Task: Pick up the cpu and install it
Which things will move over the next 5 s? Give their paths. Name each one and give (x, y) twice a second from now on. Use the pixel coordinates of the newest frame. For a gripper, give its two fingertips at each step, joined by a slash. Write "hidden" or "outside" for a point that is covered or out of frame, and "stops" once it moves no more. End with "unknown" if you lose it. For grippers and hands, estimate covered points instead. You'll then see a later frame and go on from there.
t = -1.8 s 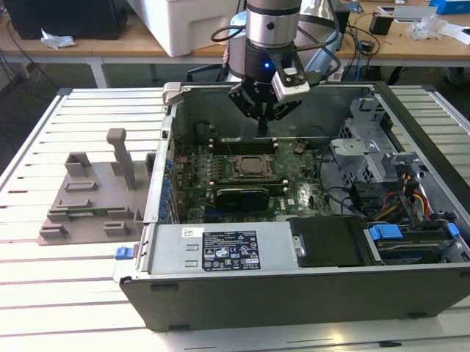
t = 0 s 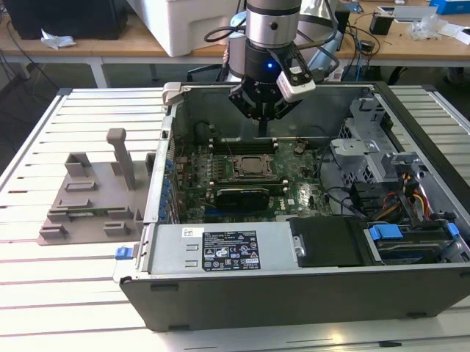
metal CPU socket lever: (229, 147) (229, 147) (229, 147) (229, 147) (229, 147) (229, 147) (230, 147) (233, 146) (242, 148) (248, 149) (248, 149)
black robot gripper: (261, 136)/(264, 135) (261, 136)/(264, 135) (261, 136)/(264, 135) (245, 135)/(249, 135) (230, 135)/(234, 134) (218, 134)/(221, 133) (217, 135)/(221, 134) (227, 136)/(231, 136) (232, 137)/(236, 137) (236, 139)/(239, 139) (238, 143)/(241, 143)

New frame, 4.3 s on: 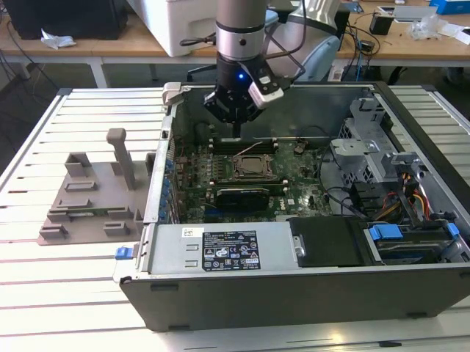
black robot gripper: (235, 138)/(239, 137) (237, 142)/(241, 141) (239, 146)/(243, 145) (241, 150)/(245, 149) (244, 151)/(248, 151) (247, 153)/(251, 153) (250, 155)/(254, 154) (253, 157)/(257, 156) (255, 156)/(259, 156) stops

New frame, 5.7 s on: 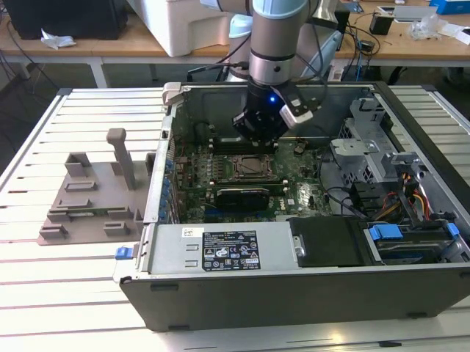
black robot gripper: (258, 155)/(262, 154) (260, 163)/(263, 162) (261, 161)/(264, 160) (262, 152)/(266, 151) (262, 149)/(266, 148) (263, 146)/(266, 146) (263, 144)/(267, 143) (263, 144)/(266, 143) (262, 145)/(266, 144) (261, 151)/(265, 150) (261, 155)/(265, 154)

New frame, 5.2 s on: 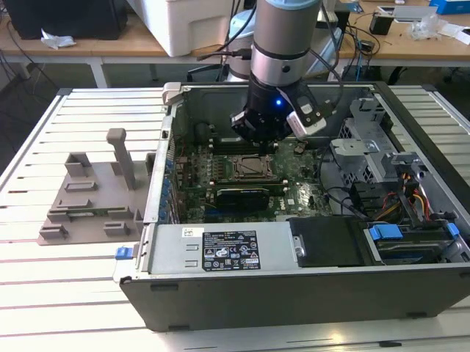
black robot gripper: (261, 156)/(264, 155) (260, 160)/(264, 159) (259, 163)/(263, 162) (259, 166)/(262, 165) (256, 170)/(259, 170) (250, 175)/(254, 174) (243, 178)/(247, 177) (239, 181)/(243, 180) (235, 182)/(239, 181) (233, 180)/(237, 180) (231, 179)/(234, 178)

